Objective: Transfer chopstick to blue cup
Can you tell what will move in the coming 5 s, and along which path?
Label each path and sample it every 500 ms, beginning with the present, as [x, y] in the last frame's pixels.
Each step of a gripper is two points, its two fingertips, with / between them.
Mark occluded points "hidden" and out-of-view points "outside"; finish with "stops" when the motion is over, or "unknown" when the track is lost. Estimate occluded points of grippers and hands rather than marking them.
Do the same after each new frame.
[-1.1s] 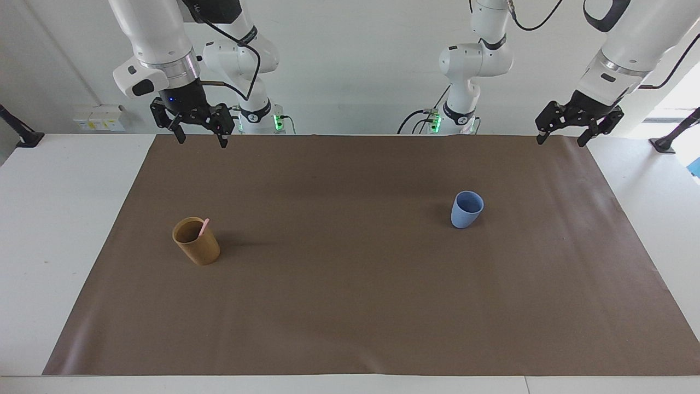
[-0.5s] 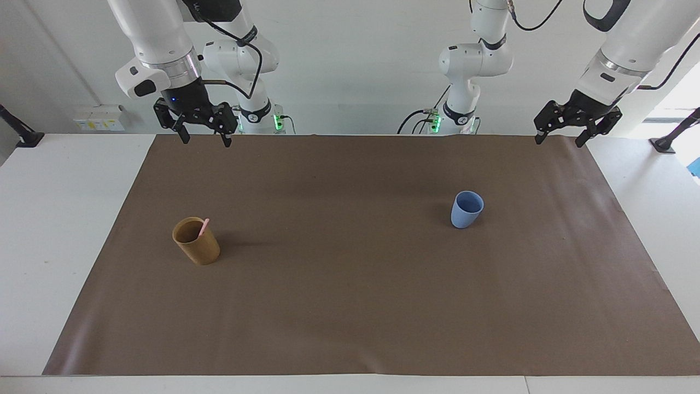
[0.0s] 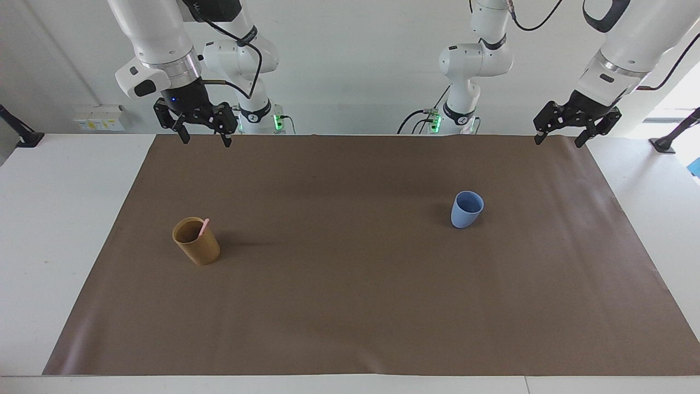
blue cup: [467, 209] [467, 209] [467, 209] [467, 209] [467, 209] [467, 209] [446, 200] [391, 190] [354, 196] [344, 196] [341, 198]
robot's left gripper: [540, 142]/[578, 144] [533, 156]/[569, 158] [509, 188]/[541, 189] [470, 198]/[500, 199] [461, 204]/[487, 206] [474, 209]/[476, 210] [470, 200]/[471, 200] [393, 184]/[395, 184] [365, 196]/[366, 196] [353, 196]/[354, 196] [350, 197]/[354, 197]
robot's right gripper: [188, 141]/[227, 144] [188, 141]/[227, 144] [188, 141]/[227, 144] [187, 142]/[226, 145] [186, 143]/[225, 147] [185, 152]/[224, 156] [182, 181]/[220, 186] [185, 212]/[225, 216] [189, 224]/[218, 225] [199, 225]/[202, 225] [189, 218]/[192, 218]

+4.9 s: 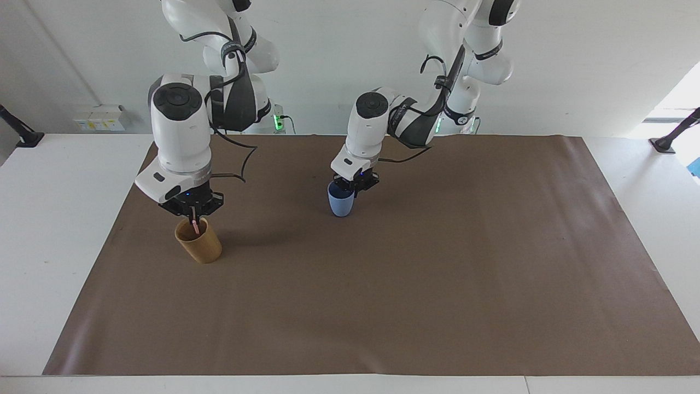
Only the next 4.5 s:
pink chopstick: [198, 233] [197, 220] [213, 179] [287, 160] [326, 158] [334, 173] [340, 184] [336, 197] stops
robot's left gripper: [350, 197]/[353, 197] [347, 200]/[369, 198] [398, 208]/[428, 203] [470, 186]/[501, 183] [519, 178]/[551, 175] [556, 161]/[590, 161] [567, 136]/[606, 136] [547, 130]/[586, 132] [544, 130]/[583, 132] [542, 131]/[580, 133]
robot's right gripper: [192, 221]/[196, 221] [186, 197]/[190, 197] [197, 151]/[201, 150] [278, 134]/[281, 134] [322, 134]/[326, 133] [329, 151]/[331, 150] [335, 168]/[339, 167] [324, 171]/[348, 163] [276, 164]/[313, 157] [206, 149]/[244, 150]

